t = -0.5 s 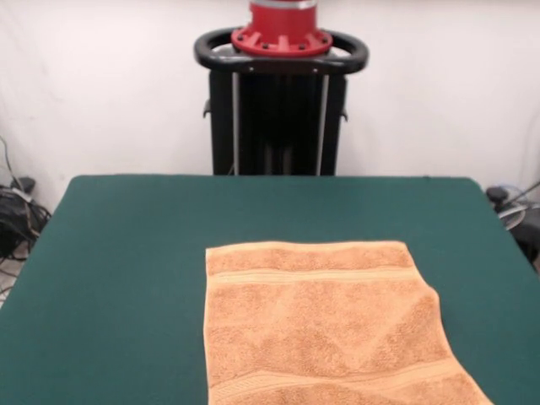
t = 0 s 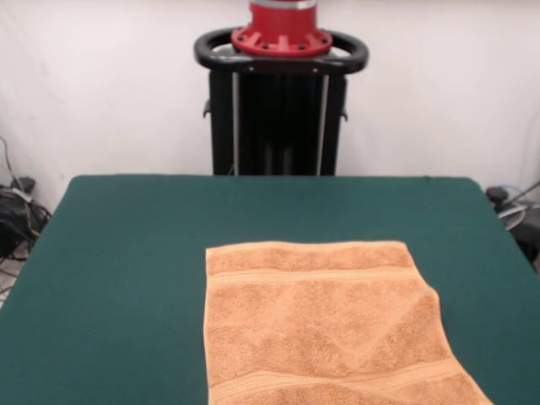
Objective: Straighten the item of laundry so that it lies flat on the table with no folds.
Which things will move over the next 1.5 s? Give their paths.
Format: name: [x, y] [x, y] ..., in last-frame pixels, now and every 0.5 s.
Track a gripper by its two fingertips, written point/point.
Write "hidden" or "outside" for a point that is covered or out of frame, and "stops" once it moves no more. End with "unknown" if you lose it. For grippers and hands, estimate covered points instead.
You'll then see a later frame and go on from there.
black robot gripper: outside outside [194, 34]/[241, 46] [215, 54]/[263, 62]

